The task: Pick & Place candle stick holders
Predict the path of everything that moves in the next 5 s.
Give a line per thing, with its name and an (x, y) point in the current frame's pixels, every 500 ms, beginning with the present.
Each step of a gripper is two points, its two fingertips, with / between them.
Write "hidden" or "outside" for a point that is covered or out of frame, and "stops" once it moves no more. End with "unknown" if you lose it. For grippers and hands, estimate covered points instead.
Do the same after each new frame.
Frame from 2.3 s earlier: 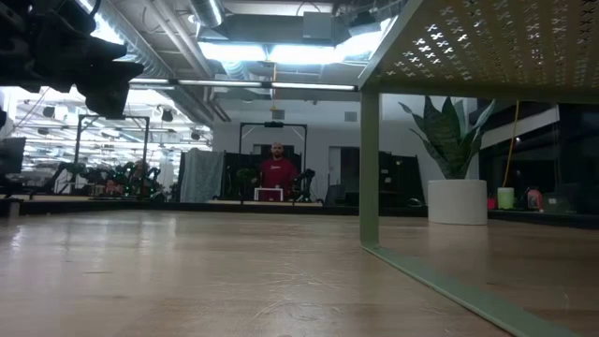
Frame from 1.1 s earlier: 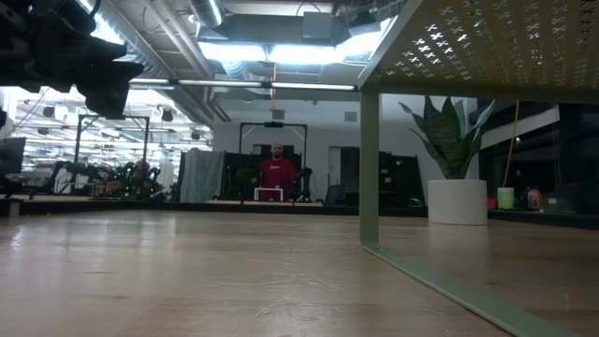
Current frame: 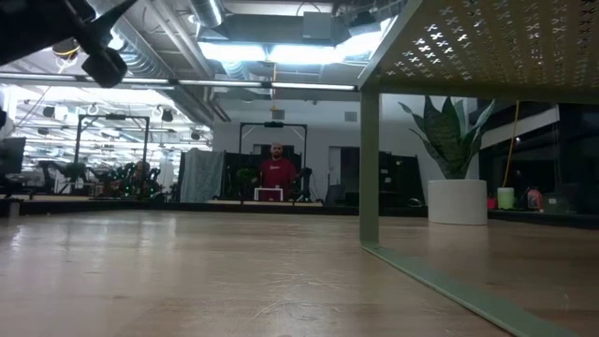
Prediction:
robot's right gripper: outside outside outside outside outside outside outside outside outside/(362, 6) outside/(362, 28) outside/(362, 28)

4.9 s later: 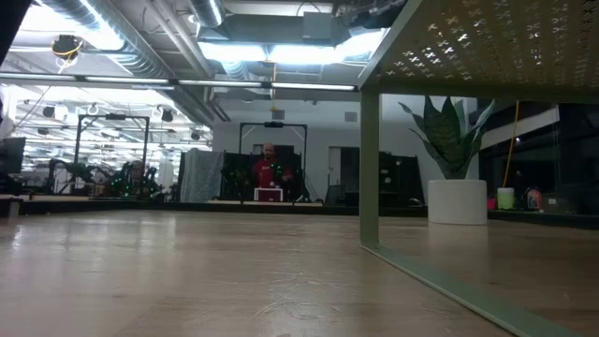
robot's left gripper: outside outside outside outside outside outside outside outside (168, 3)/outside (162, 28)/(156, 12) (157, 55)/(149, 43)
robot's right gripper: outside/(362, 28) outside/(361, 28) outside/(361, 28) outside/(360, 27) outside/(363, 26) outside outside/(461, 1) outside/(488, 8) (519, 14)/(479, 45) (470, 74)/(459, 94) (470, 74)/(459, 93)

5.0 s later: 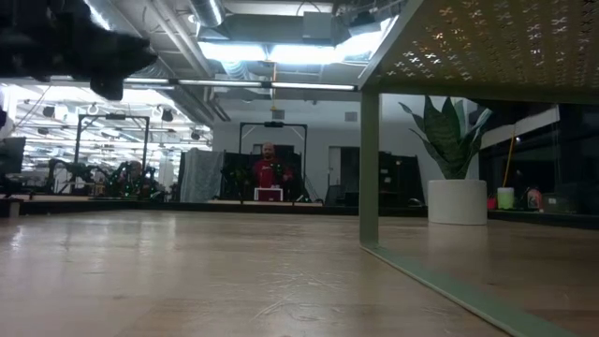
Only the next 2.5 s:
robot's left gripper: (157, 55)/(149, 43) (157, 77)/(150, 66) stops

